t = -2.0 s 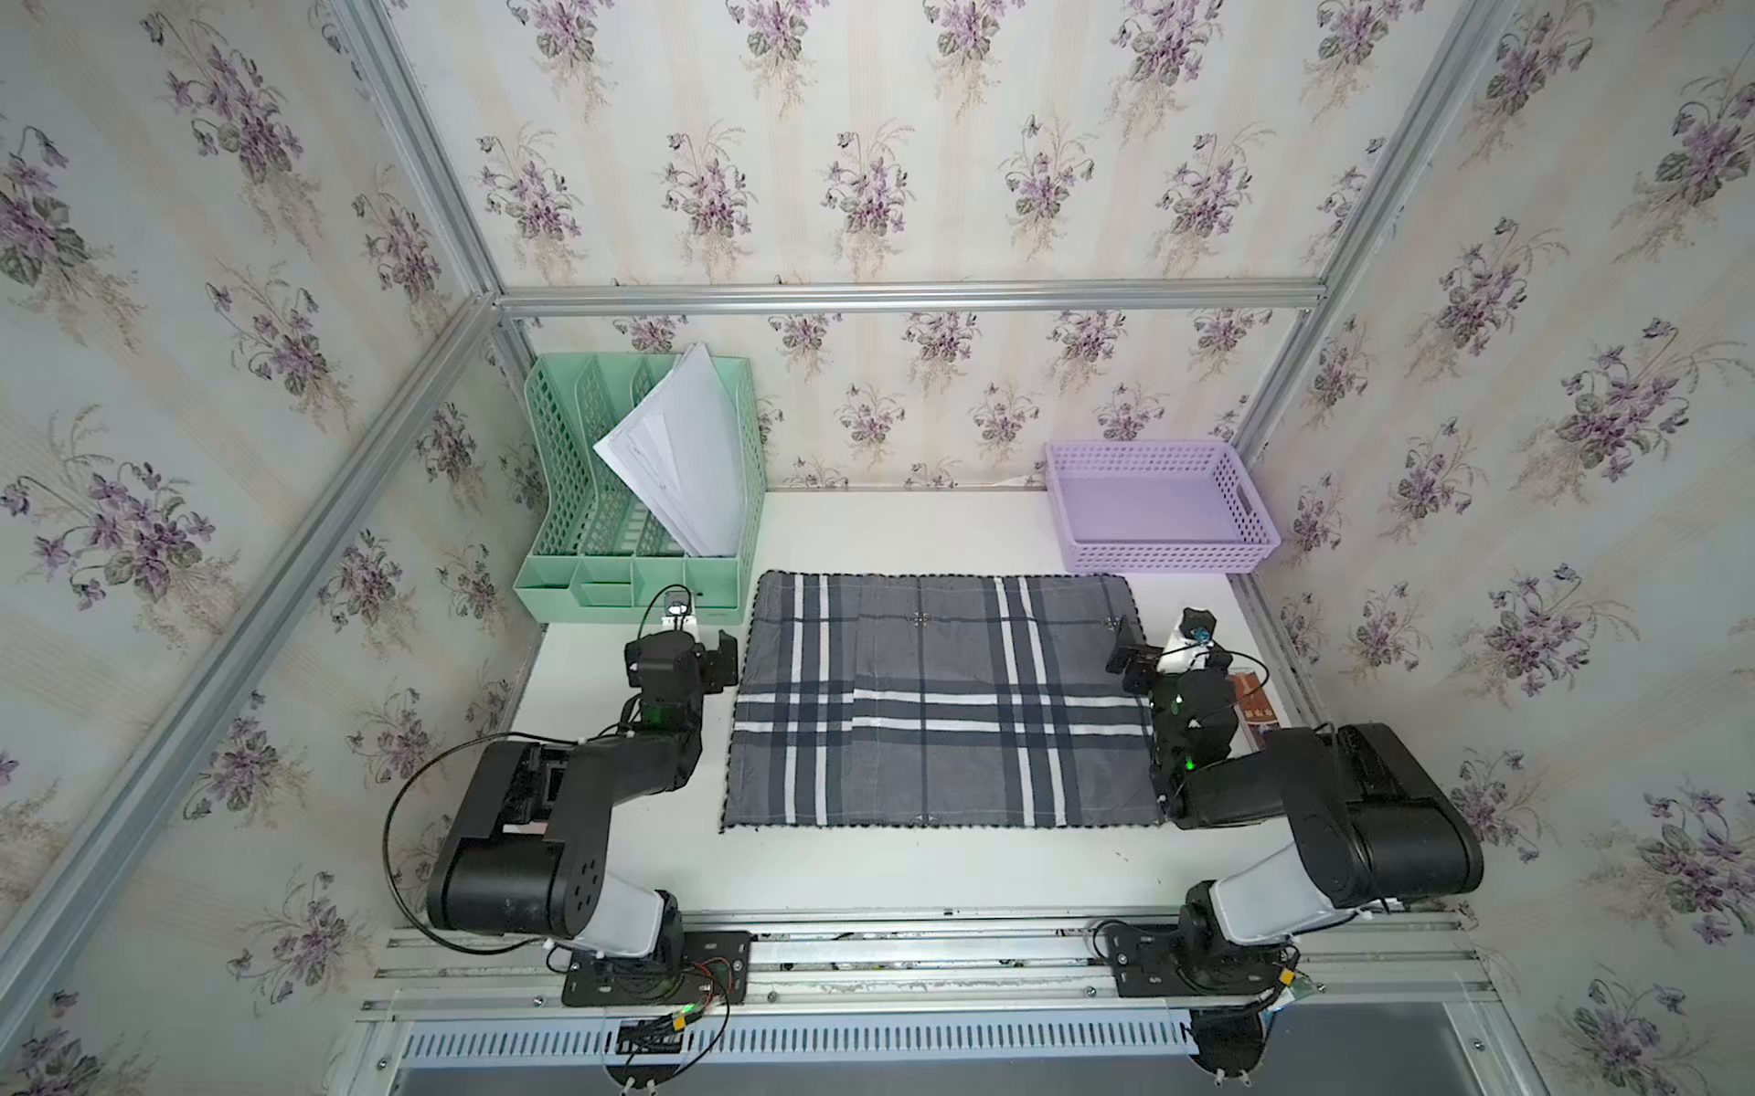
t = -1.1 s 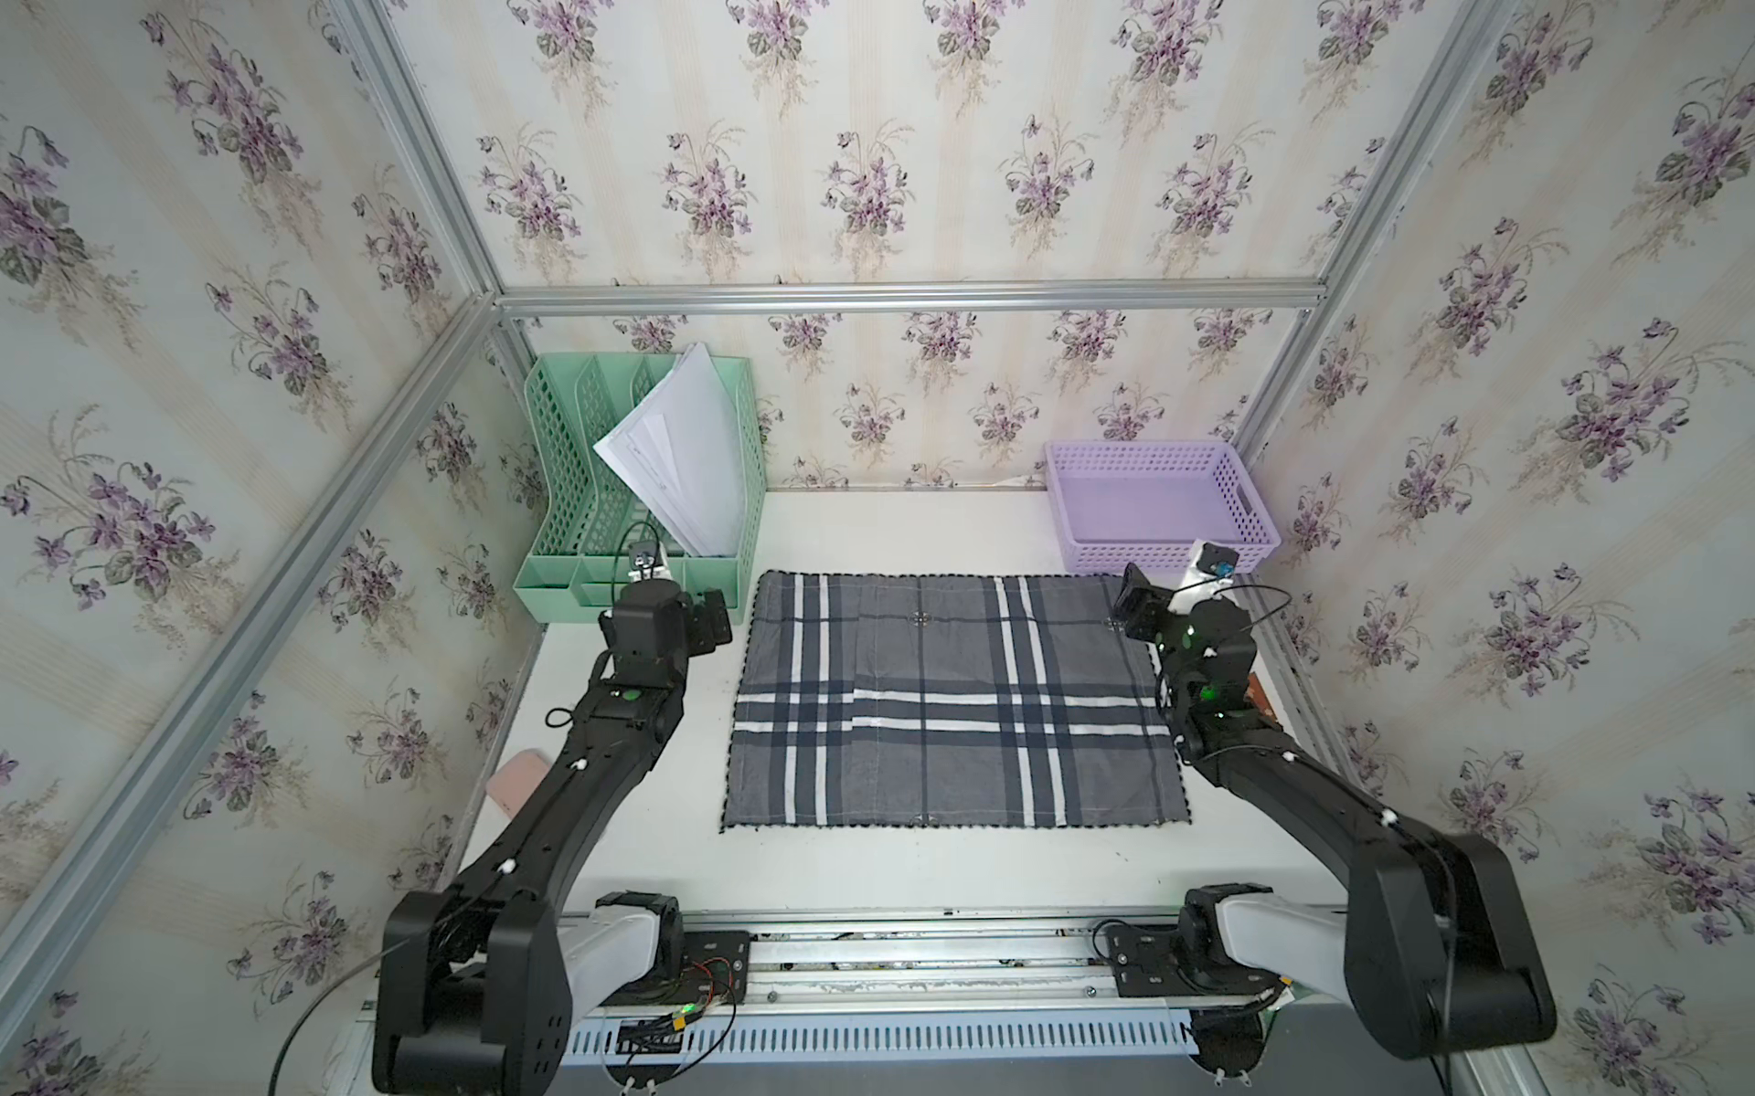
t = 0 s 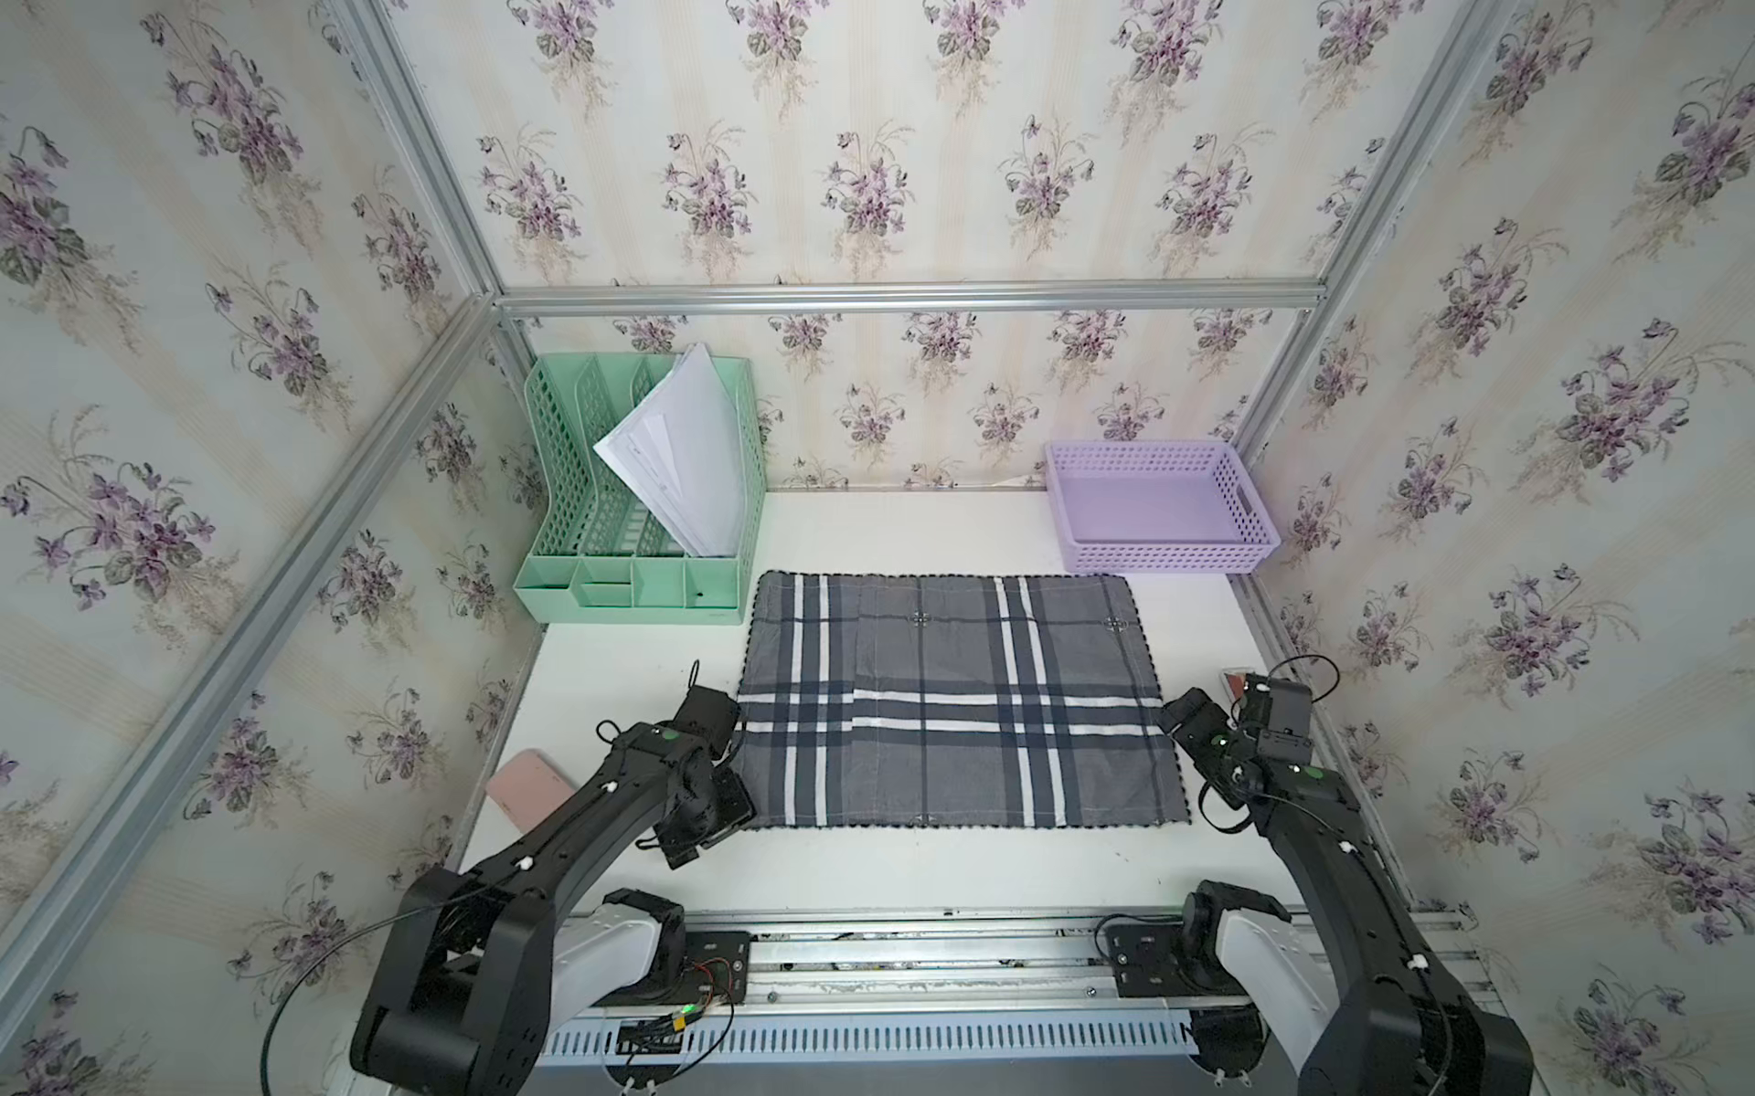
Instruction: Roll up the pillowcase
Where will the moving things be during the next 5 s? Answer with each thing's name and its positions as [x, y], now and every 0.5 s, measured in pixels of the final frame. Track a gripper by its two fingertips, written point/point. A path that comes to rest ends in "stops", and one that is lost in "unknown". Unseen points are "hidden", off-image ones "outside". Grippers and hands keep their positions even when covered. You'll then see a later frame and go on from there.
grey plaid pillowcase: [949, 701] [946, 704] [946, 704] [951, 707] [954, 709] [946, 688] [937, 652] [945, 641] [952, 635] stops
robot's left gripper: [699, 853]/[743, 826] [733, 808]/[737, 806] [737, 791]/[738, 790] [739, 774]/[742, 773] [743, 764]/[746, 762] [729, 758]/[731, 757] [706, 733]/[707, 733] [733, 627]/[734, 627] [744, 593]/[745, 593] [750, 569]/[751, 569] [754, 558]/[756, 558]
robot's right gripper: [1168, 707]/[1213, 759] [1167, 726]/[1210, 781] [1158, 747]/[1193, 803] [1124, 770]/[1169, 826] [1127, 825]/[1160, 856] [1138, 795]/[1140, 797] [1142, 697]/[1144, 698] [1147, 616]/[1150, 617] [1130, 575]/[1133, 576] [1118, 571]/[1121, 571] [1113, 563]/[1115, 564]

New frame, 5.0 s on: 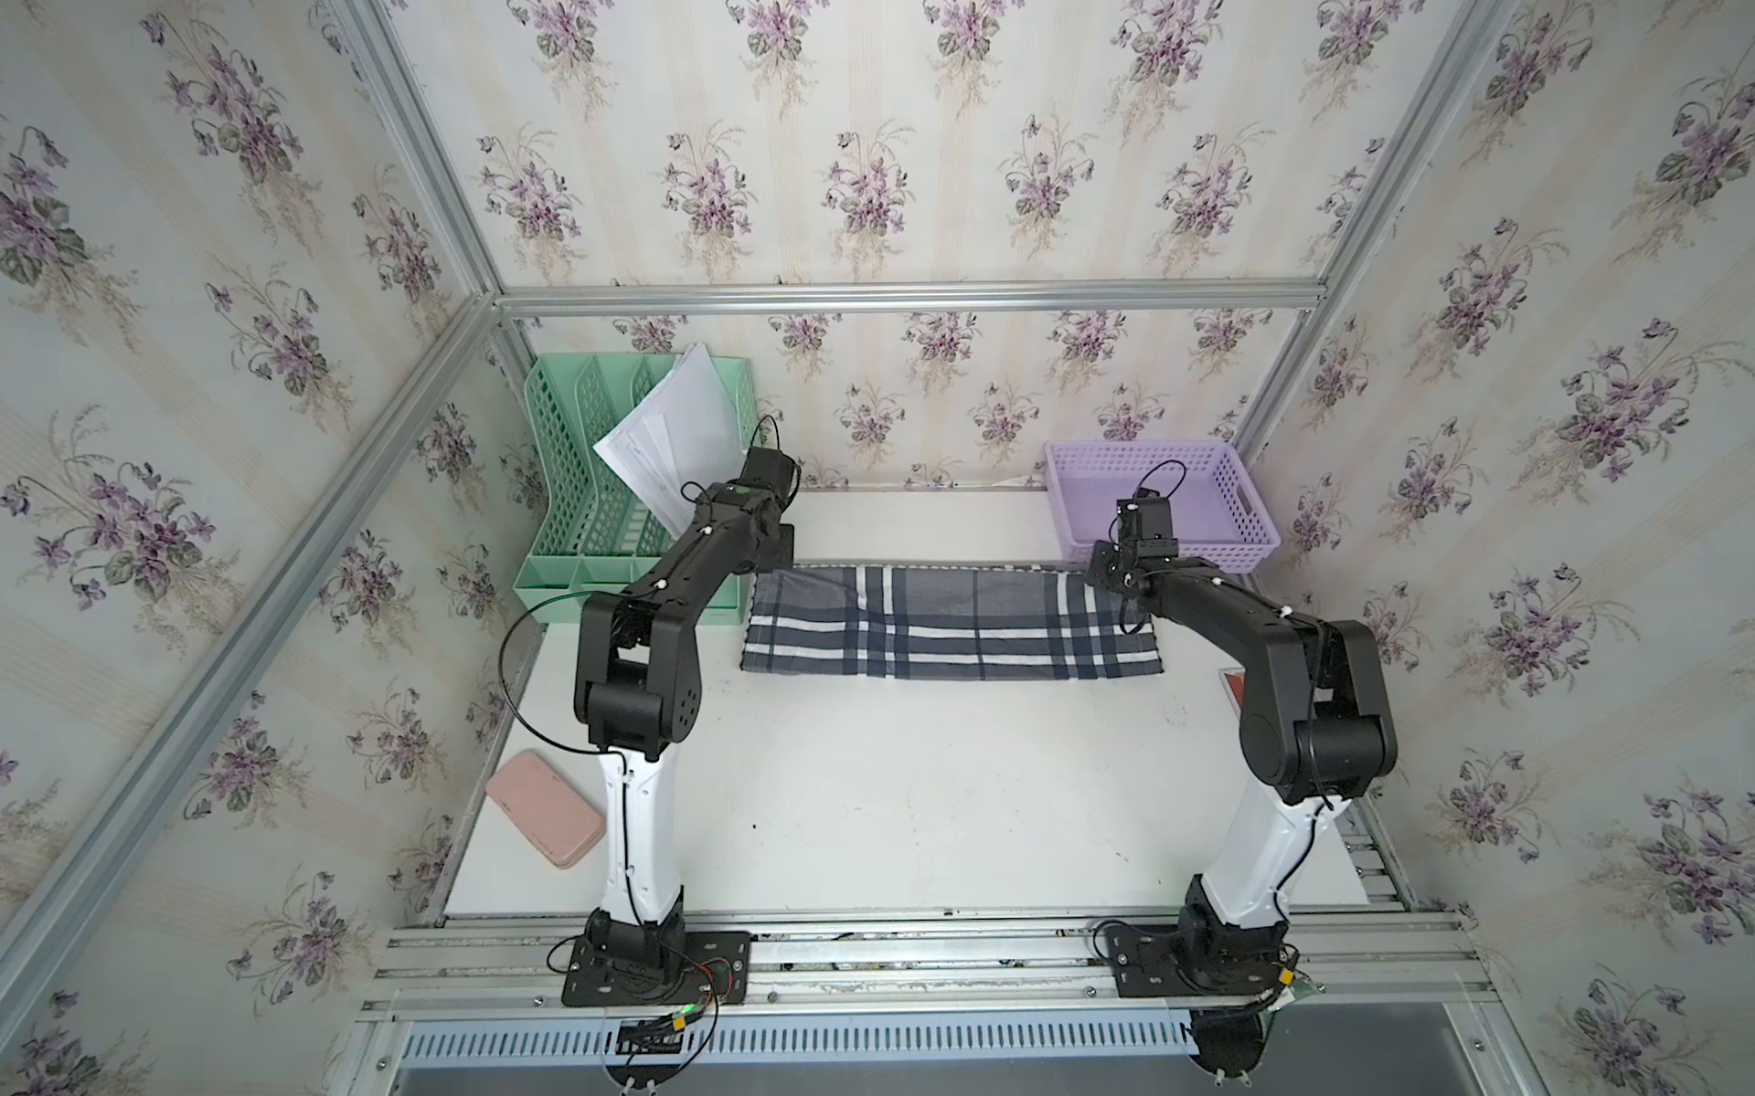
grey plaid pillowcase: [949, 622] [948, 625] [947, 629] [953, 625] [957, 608] [919, 647] [912, 662] [915, 661] [901, 650] stops
robot's left gripper: [754, 558]/[755, 558] [720, 559]/[760, 559] [719, 659]/[761, 657] [751, 643]/[775, 642] [778, 586]/[801, 585] [777, 538]/[814, 538] [764, 558]/[818, 555] [803, 606]/[842, 606] [846, 567]/[885, 570] [785, 597]/[839, 596] [738, 769]/[789, 754]
robot's right gripper: [1113, 564]/[1115, 565] [1094, 534]/[1133, 543] [1054, 624]/[1089, 631] [1125, 634]/[1146, 642] [1096, 652]/[1110, 656] [951, 744]/[967, 744] [943, 682]/[971, 687] [1012, 691]/[1039, 700] [955, 742]/[977, 744] [906, 772]/[946, 738] [906, 824]/[927, 773]

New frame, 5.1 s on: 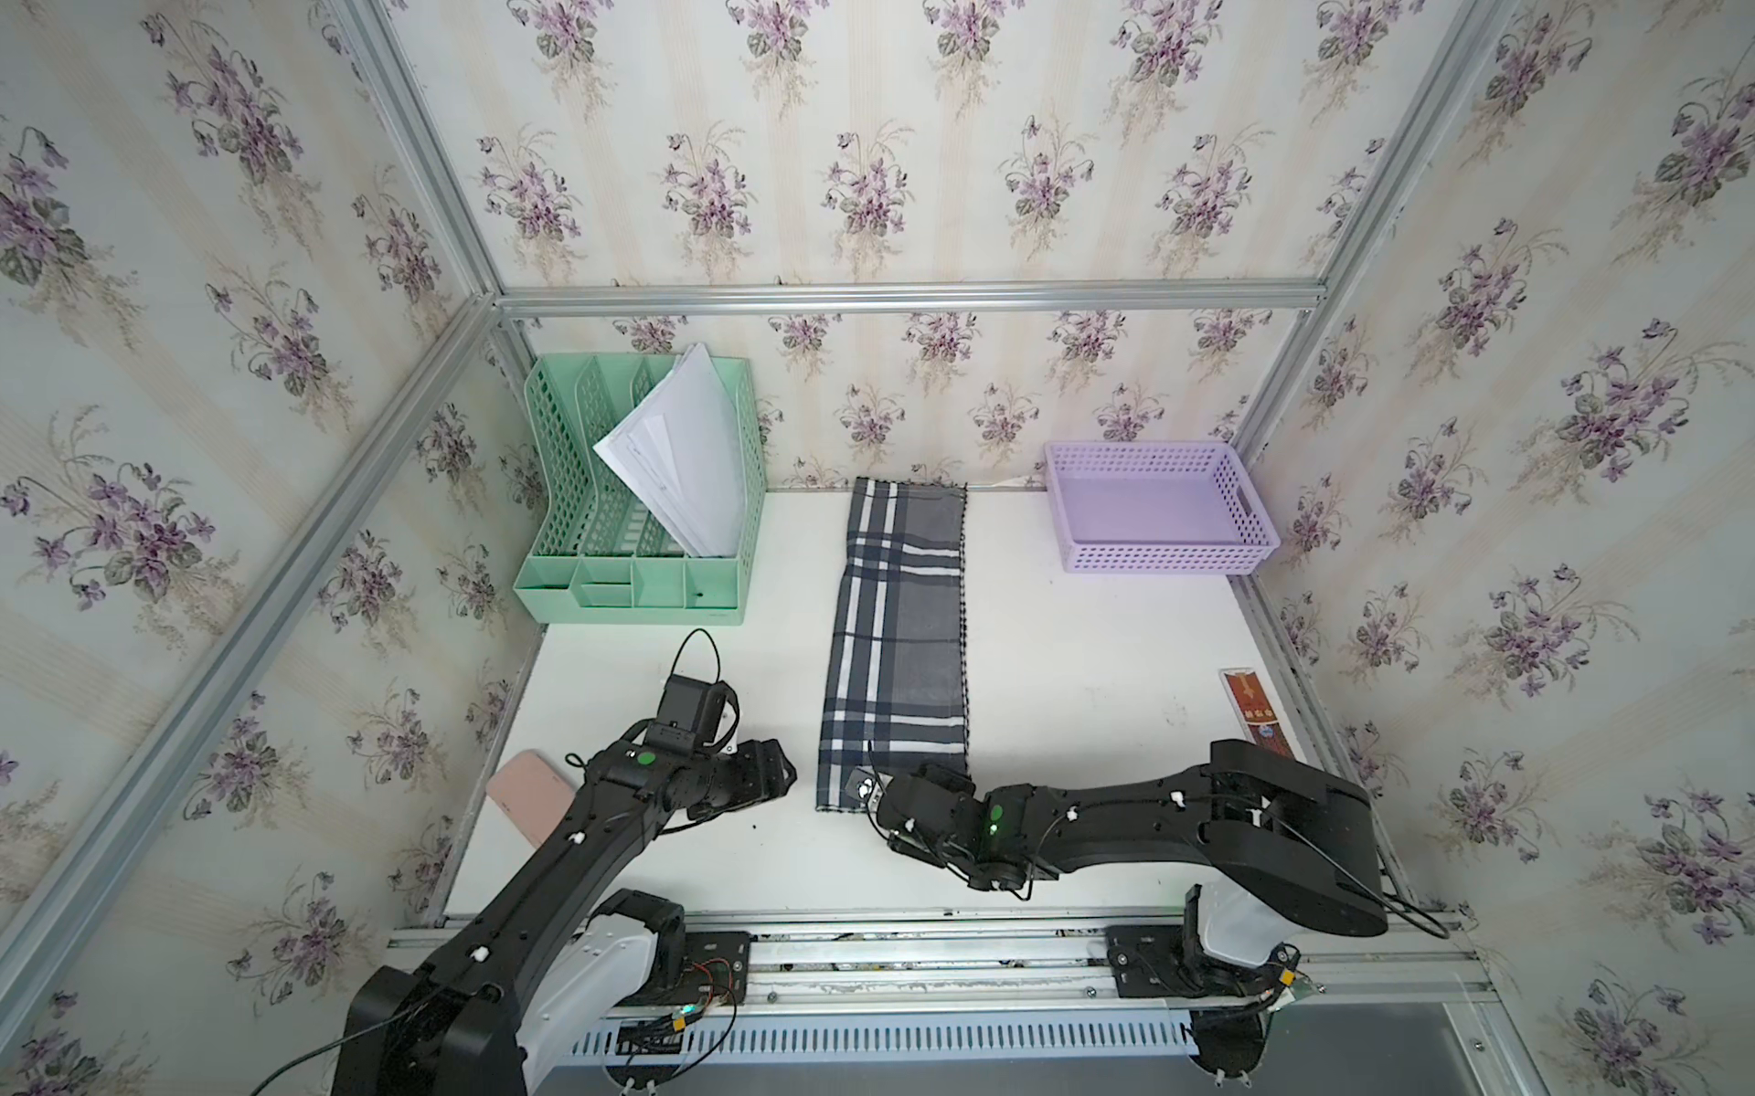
robot's left gripper: [745, 791]/[794, 774] [761, 780]/[799, 771] [798, 744]/[836, 755] [812, 720]/[852, 740] [841, 705]/[874, 728] [846, 704]/[859, 713] [840, 689]/[840, 689] [831, 703]/[831, 703] [828, 708]/[829, 708] [811, 697]/[832, 699] [797, 721]/[826, 725]
robot's right gripper: [900, 818]/[919, 771] [908, 787]/[909, 784] [912, 750]/[913, 748] [913, 732]/[914, 730] [913, 726]/[914, 724] [913, 723]/[914, 721] [920, 694]/[934, 674] [921, 747]/[933, 716] [889, 759]/[898, 727] [894, 729]/[895, 726] [899, 754]/[900, 752]

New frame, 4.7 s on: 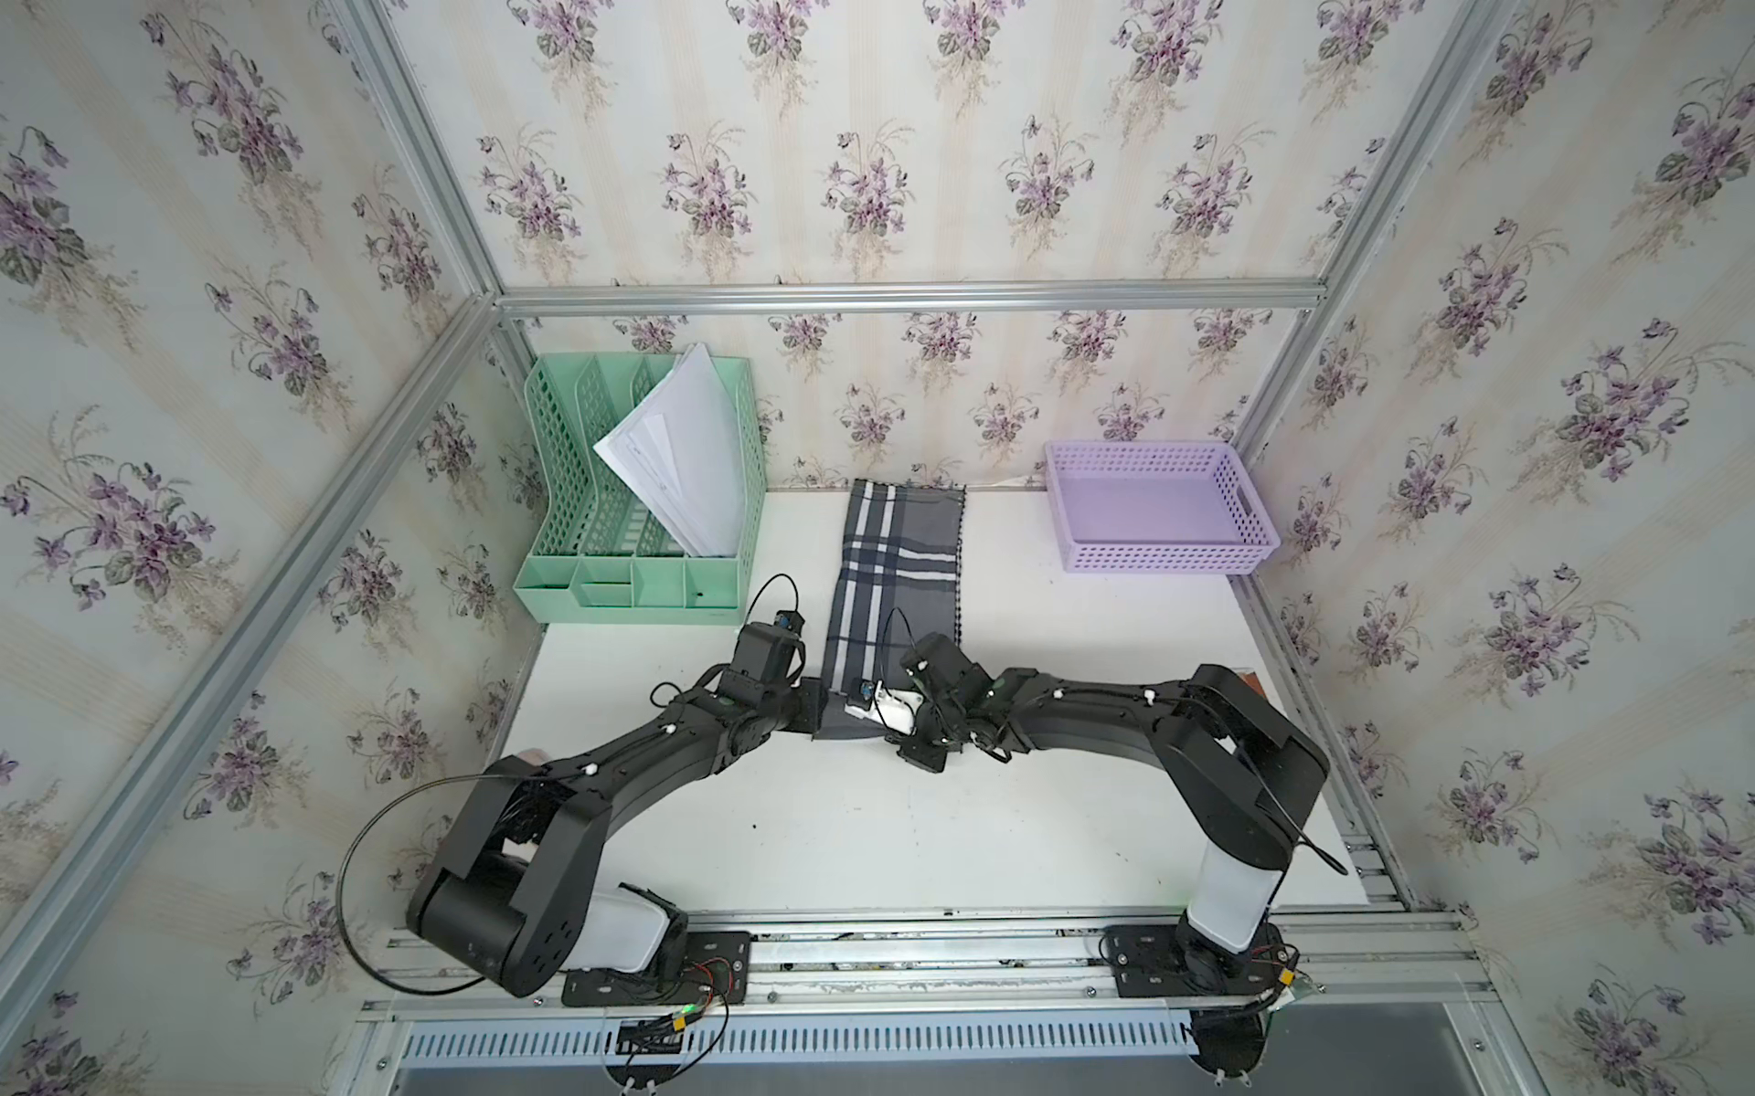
robot's left gripper: [800, 695]/[826, 697] [809, 723]/[841, 730] [816, 717]/[859, 734] [824, 700]/[861, 717] [824, 683]/[863, 699] [845, 686]/[854, 690] [844, 686]/[845, 686] [842, 687]/[843, 687] [809, 672]/[847, 677] [793, 691]/[831, 696] [800, 703]/[848, 713]
robot's right gripper: [888, 740]/[888, 737] [900, 751]/[900, 749] [904, 735]/[904, 734] [908, 709]/[908, 708] [907, 702]/[908, 702] [905, 693]/[910, 687] [911, 745]/[926, 696] [908, 716]/[920, 674] [903, 688]/[904, 684] [889, 727]/[889, 724] [894, 725]/[894, 724]

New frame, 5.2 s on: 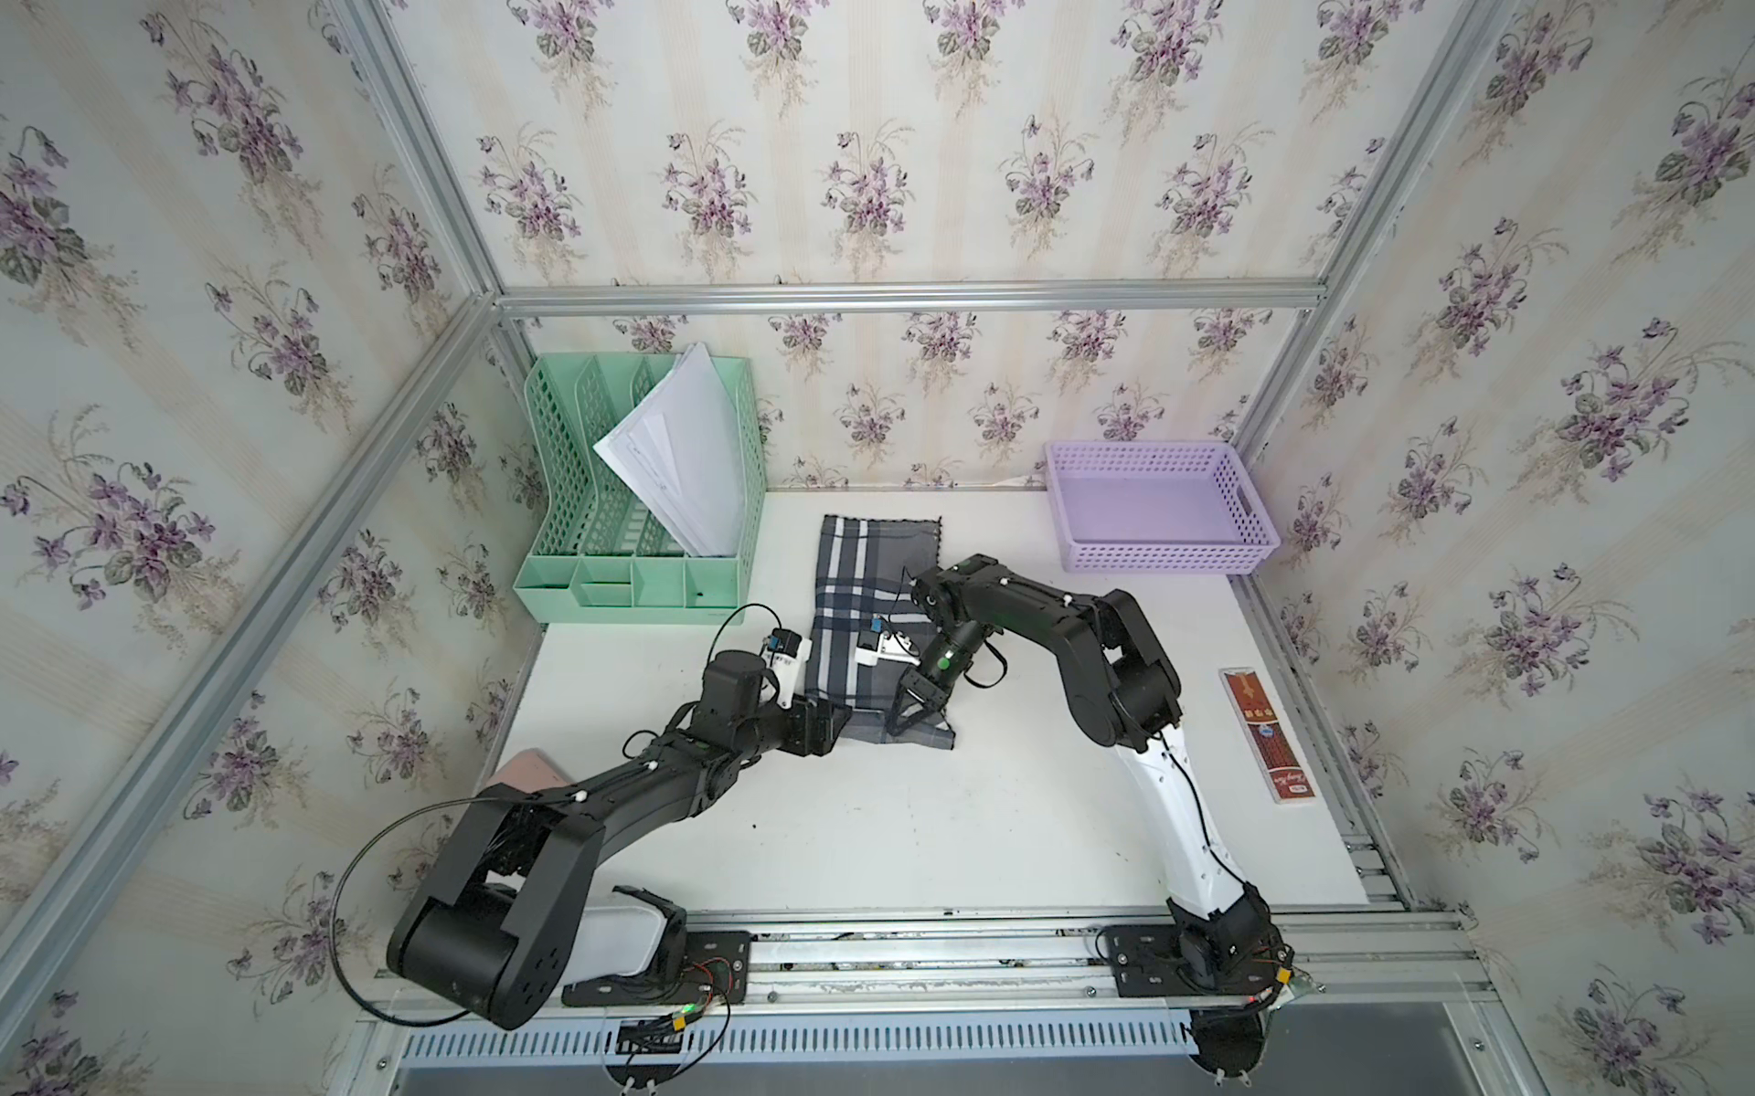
grey plaid pillowcase: [880, 633] [883, 647] [883, 641] [881, 640] [881, 638] [883, 636] [883, 630] [869, 641] [865, 663] stops
robot's left gripper: [806, 701]/[849, 711] [811, 704]/[848, 714] [833, 703]/[843, 706] [835, 683]/[837, 683] [834, 689]/[836, 689] [837, 683]/[838, 684] [801, 668]/[838, 670] [774, 700]/[817, 701] [793, 702]/[828, 706] [807, 699]/[813, 699] [804, 704]/[810, 703]
robot's right gripper: [893, 732]/[893, 731] [899, 739]/[900, 739] [895, 723]/[895, 722] [894, 710]/[910, 674] [898, 738]/[912, 690] [884, 741]/[894, 693] [875, 717]/[876, 713] [869, 730]/[869, 728] [871, 745]/[871, 744] [863, 708]/[880, 677] [872, 786]/[887, 716]

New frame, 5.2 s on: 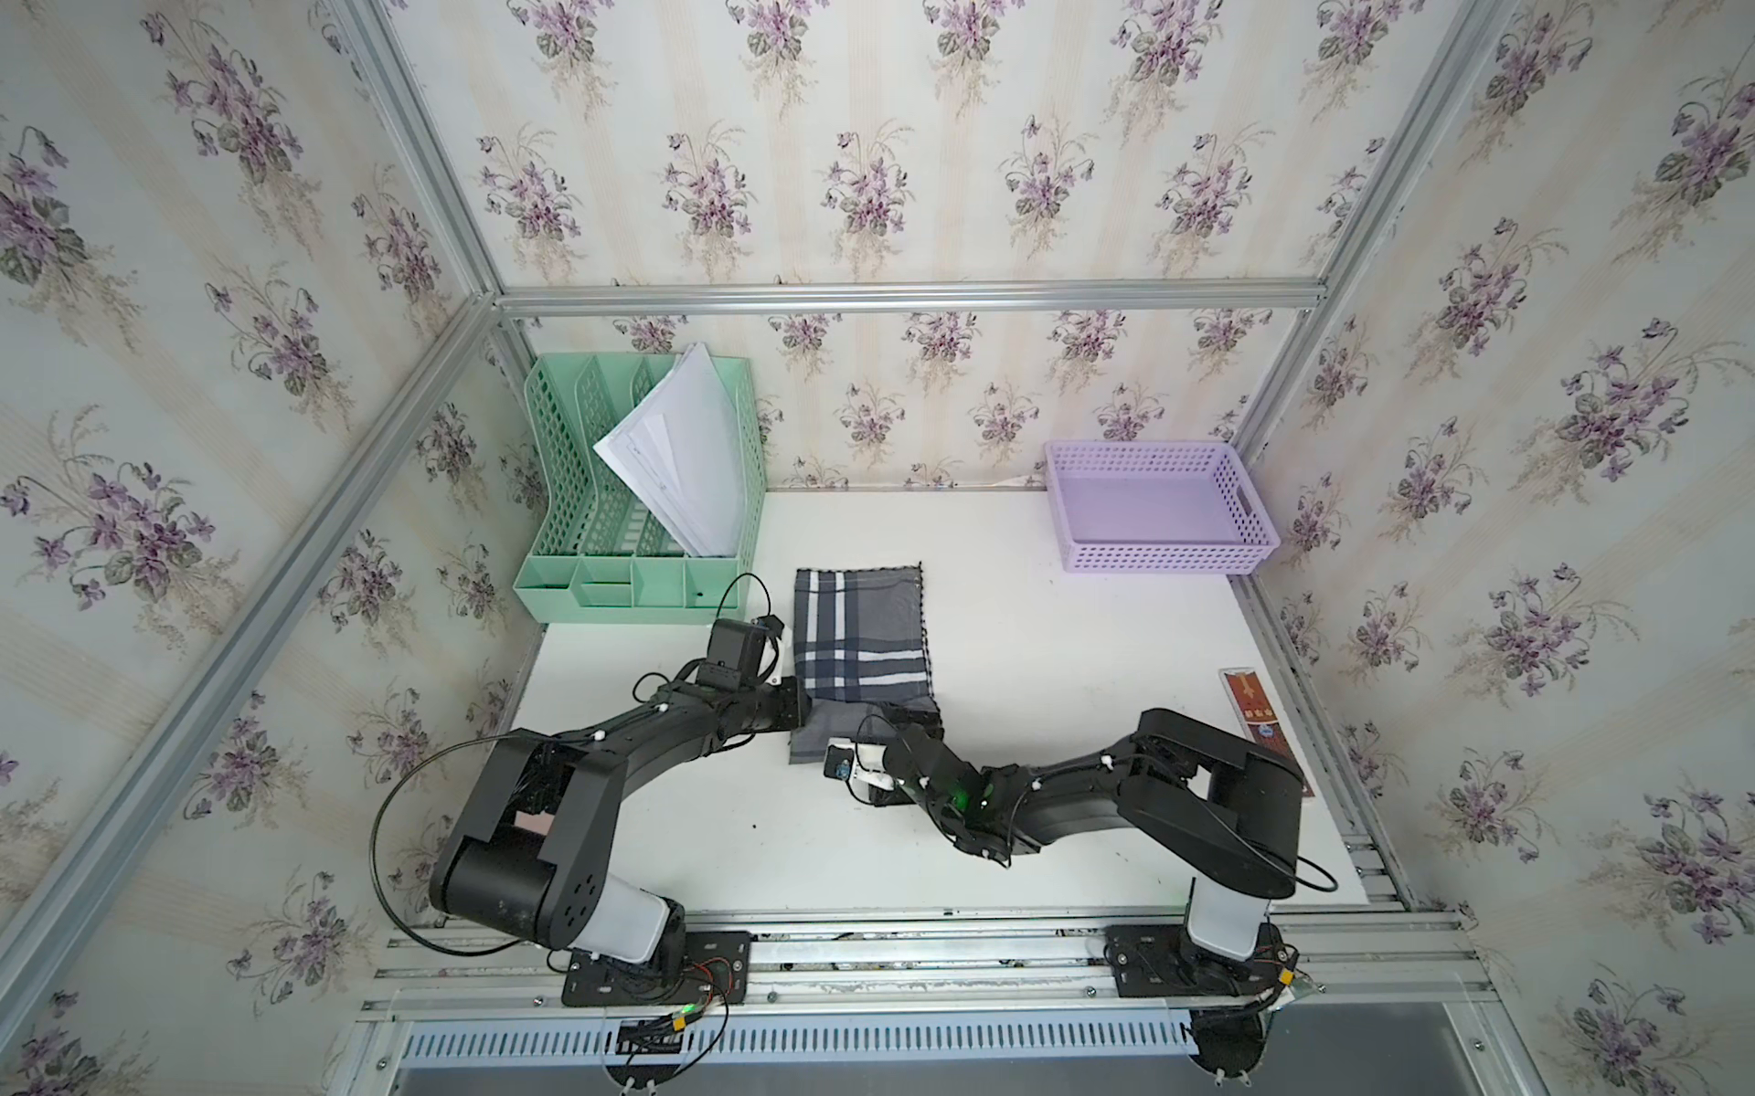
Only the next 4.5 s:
grey plaid pillowcase: [864, 666] [843, 661] [844, 680] [843, 674] [841, 665] [839, 663] [834, 664] [833, 678] stops
robot's left gripper: [803, 704]/[810, 704] [762, 684]/[808, 679] [759, 709]/[804, 705] [776, 716]/[816, 713] [780, 696]/[794, 694] [775, 698]/[792, 694] [770, 697]/[795, 692] [732, 695]/[778, 683] [760, 718]/[800, 709] [763, 700]/[786, 694]
robot's right gripper: [872, 756]/[885, 703] [854, 728]/[855, 724] [852, 752]/[853, 749] [853, 738]/[854, 736] [844, 696]/[862, 675] [865, 788]/[873, 716] [856, 708]/[858, 694] [862, 739]/[862, 735] [861, 739]/[862, 737] [857, 719]/[867, 709]

